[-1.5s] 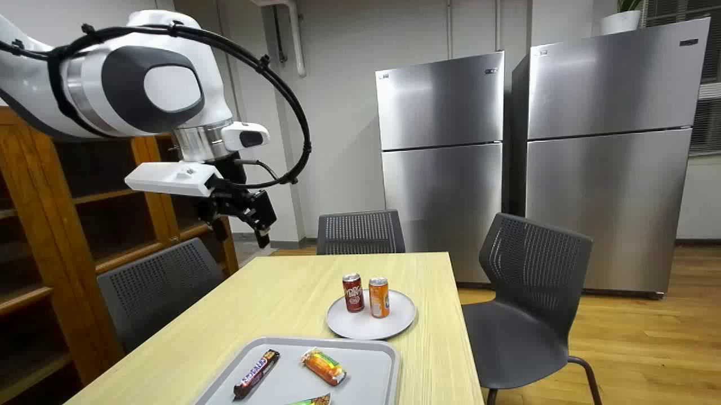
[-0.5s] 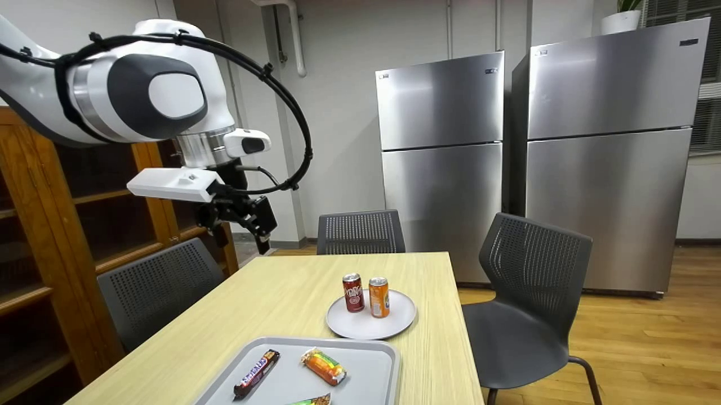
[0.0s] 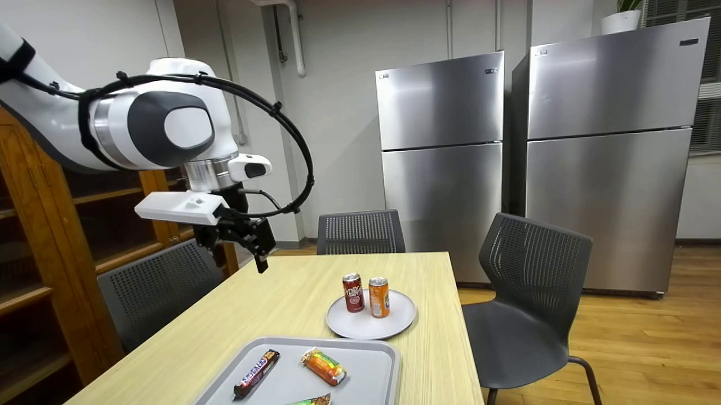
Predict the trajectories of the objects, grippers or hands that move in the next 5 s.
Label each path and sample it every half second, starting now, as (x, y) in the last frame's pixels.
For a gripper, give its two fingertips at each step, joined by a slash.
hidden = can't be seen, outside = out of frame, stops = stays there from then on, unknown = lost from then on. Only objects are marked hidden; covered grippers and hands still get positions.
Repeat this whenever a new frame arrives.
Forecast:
gripper: (264, 269)/(224, 266) (258, 289)/(220, 286) (257, 306)/(219, 303) (256, 318)/(218, 316) (258, 334)/(220, 331) (259, 340)/(221, 337) (259, 339)/(221, 336) (259, 339)/(221, 336) (258, 345)/(220, 342) (259, 354)/(222, 351) (266, 360)/(230, 357)

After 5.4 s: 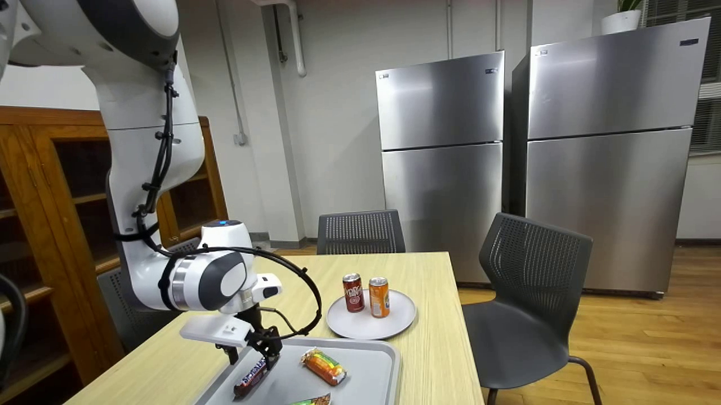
Snickers chocolate bar: (257, 373) (257, 373) (257, 373) (256, 373) (253, 368) (249, 364) (240, 359) (223, 352) (206, 345) (197, 346) (196, 354)
gripper: (270, 365)/(236, 362) (273, 369)/(240, 366) (274, 369)/(240, 366) (271, 371)/(247, 369) (266, 369)/(259, 369) (263, 368)/(257, 367) (250, 351)/(244, 351) (229, 340)/(223, 341) (213, 336)/(207, 336) (205, 344)/(199, 344) (204, 352)/(198, 353)

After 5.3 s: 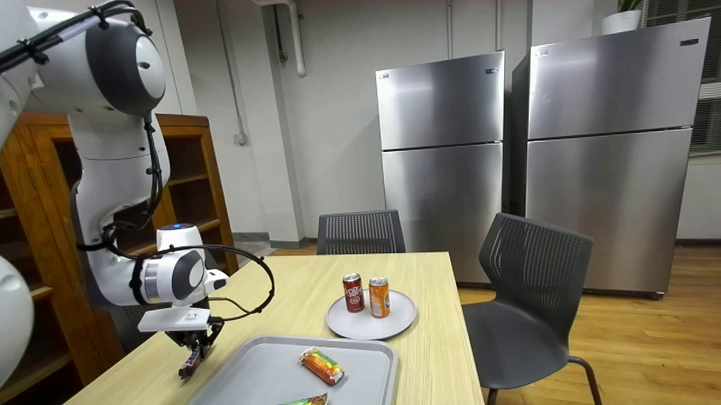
gripper: (205, 354)/(198, 355) (208, 354)/(193, 356) (224, 337)/(190, 341) (250, 327)/(216, 328) (277, 331)/(249, 326) (293, 342)/(269, 332) (294, 343)/(271, 332) (304, 349)/(291, 332) (311, 363)/(311, 339) (312, 373)/(323, 347) (310, 374)/(322, 349)

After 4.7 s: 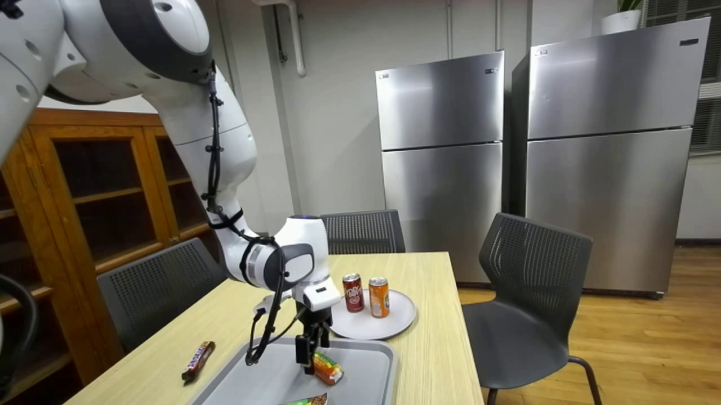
orange-wrapped granola bar: (321, 366) (321, 366) (322, 365) (326, 361) (339, 358) (352, 355) (373, 360) (395, 369) (419, 379) (433, 387) (438, 389)
gripper: (312, 373)/(324, 348) (309, 374)/(321, 349) (310, 373)/(321, 350) (313, 368)/(319, 356) (319, 365)/(324, 353) (337, 359)/(342, 347) (359, 367)/(365, 354) (381, 376)/(387, 362) (402, 386)/(408, 372) (417, 393)/(423, 379) (422, 396)/(428, 380)

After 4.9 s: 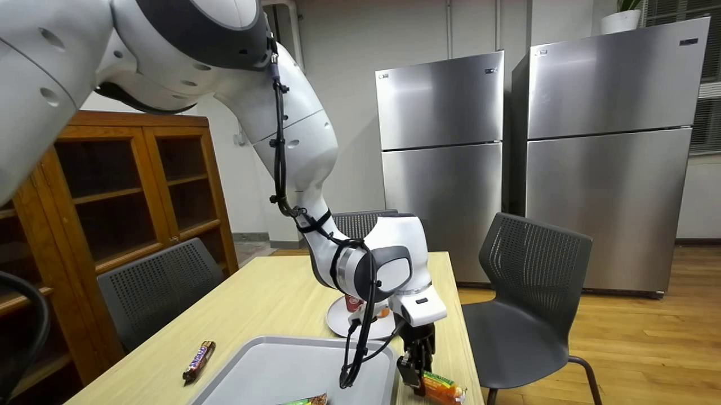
gripper: (422, 395)/(428, 381) (419, 398)/(430, 370) (410, 381)/(418, 352) (384, 367)/(389, 339) (342, 372)/(344, 346) (323, 375)/(324, 349) (323, 375)/(324, 349) (323, 378)/(323, 352) (322, 392)/(321, 363) outside/(306, 378) outside/(296, 389)

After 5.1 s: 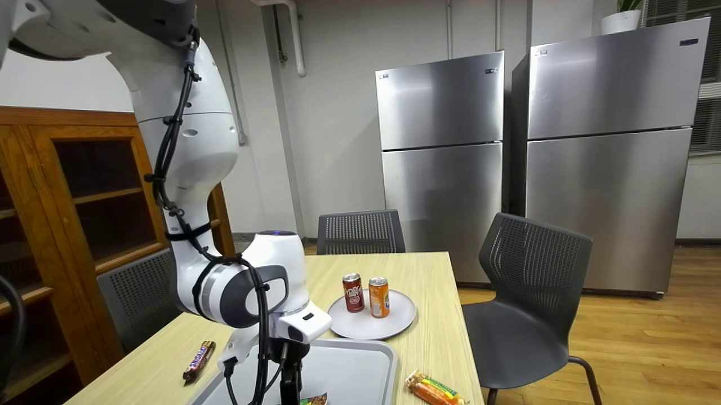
green-wrapped granola bar: (303, 404) (302, 404) (302, 404) (299, 389) (289, 359) (268, 335) (241, 326) (208, 333) (186, 344) (173, 357) (161, 370)
gripper: outside/(296, 390) outside/(293, 397) outside (301, 401)/(299, 386) (294, 365)/(291, 352) (275, 339)/(271, 329) (247, 330)/(242, 321) (213, 339)/(206, 331) (185, 347)/(176, 339) (171, 360)/(159, 355) (170, 372)/(157, 368)

